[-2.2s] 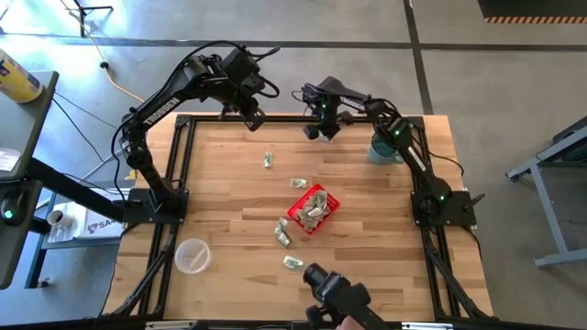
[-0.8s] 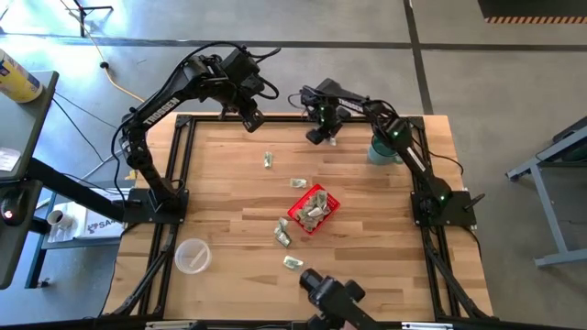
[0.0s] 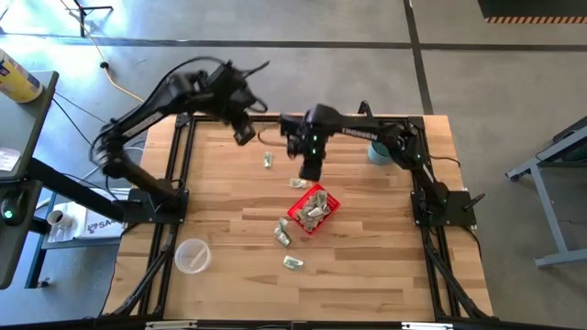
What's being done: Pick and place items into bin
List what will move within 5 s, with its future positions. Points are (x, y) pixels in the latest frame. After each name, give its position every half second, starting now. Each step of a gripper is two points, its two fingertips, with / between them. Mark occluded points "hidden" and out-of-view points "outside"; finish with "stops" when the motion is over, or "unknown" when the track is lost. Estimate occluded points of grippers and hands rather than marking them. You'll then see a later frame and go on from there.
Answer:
small silver-green candy packet: (299, 183) hidden (299, 183) (299, 183) hidden hidden hidden (310, 209) stops
robot's left gripper: (252, 119)/(253, 119) (241, 163)/(243, 165) (265, 174)/(266, 183) (289, 179)/(289, 192) (299, 178)/(299, 186) (293, 168)/(293, 168) (306, 219)/(305, 222) (299, 199)/(298, 210) (266, 151)/(273, 155) (264, 157)/(271, 161) (265, 157)/(271, 161)
robot's right gripper: (314, 167)/(314, 166) (318, 203)/(319, 200) (320, 203)/(326, 185) (344, 204)/(357, 187) (357, 205)/(372, 190) (360, 204)/(375, 189) (351, 201)/(365, 185) (352, 207)/(365, 191) (352, 202)/(366, 187) (344, 195)/(357, 182) (345, 209)/(339, 191)

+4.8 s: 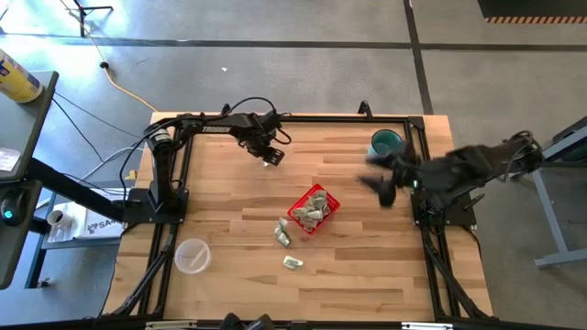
small silver-green candy packet: (268, 159) (268, 159) (268, 159) (268, 159) (268, 157) (272, 162) hidden hidden hidden (311, 205) (311, 205)
robot's left gripper: (264, 157)/(271, 161) (265, 157)/(272, 161) (265, 157)/(272, 161) (266, 157)/(272, 159) (268, 157)/(269, 157) (272, 161)/(272, 161) (282, 164)/(282, 164) (308, 196)/(308, 196) (306, 208)/(307, 209) (310, 206)/(312, 210) (276, 213)/(282, 227)
robot's right gripper: (354, 178)/(363, 163) (345, 194)/(338, 179) (358, 195)/(352, 180) (365, 202)/(359, 188) (361, 204)/(359, 191) (371, 212)/(365, 198) (375, 208)/(367, 194) (373, 208)/(367, 194) (369, 205)/(366, 187) stops

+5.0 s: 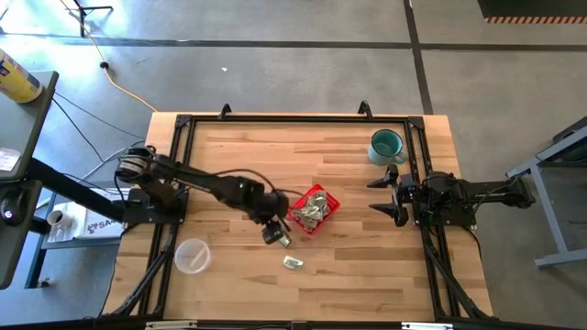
small silver-green candy packet: hidden hidden (281, 225) hidden hidden (309, 212) (309, 212) (309, 212) hidden (309, 212) (309, 212)
small silver-green candy packet: (283, 238) (283, 238) (283, 238) (284, 238) (284, 238) (284, 238) hidden hidden hidden (315, 208) (315, 208)
robot's left gripper: (273, 214)/(280, 228) (277, 218)/(287, 226) (274, 217)/(274, 217) (311, 209)/(312, 212) (293, 220)/(296, 235) (286, 230)/(280, 243) (285, 235)/(280, 243) (274, 227)/(273, 228) (317, 204)/(316, 212) (292, 209)/(290, 222) (292, 246)/(286, 260)

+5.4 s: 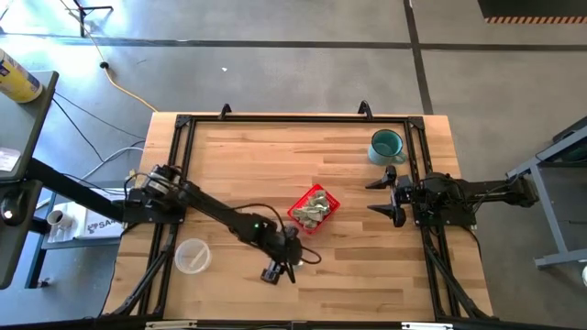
small silver-green candy packet: (293, 263) hidden hidden hidden hidden (311, 208) stops
robot's left gripper: (294, 257)/(289, 271) (297, 259)/(295, 266) (290, 245)/(290, 245) (313, 207)/(314, 209) (305, 205)/(307, 217) (315, 200)/(315, 214) (279, 200)/(277, 214) (239, 178)/(242, 190) (235, 177)/(235, 188) (231, 175)/(231, 188) (233, 187)/(230, 200)

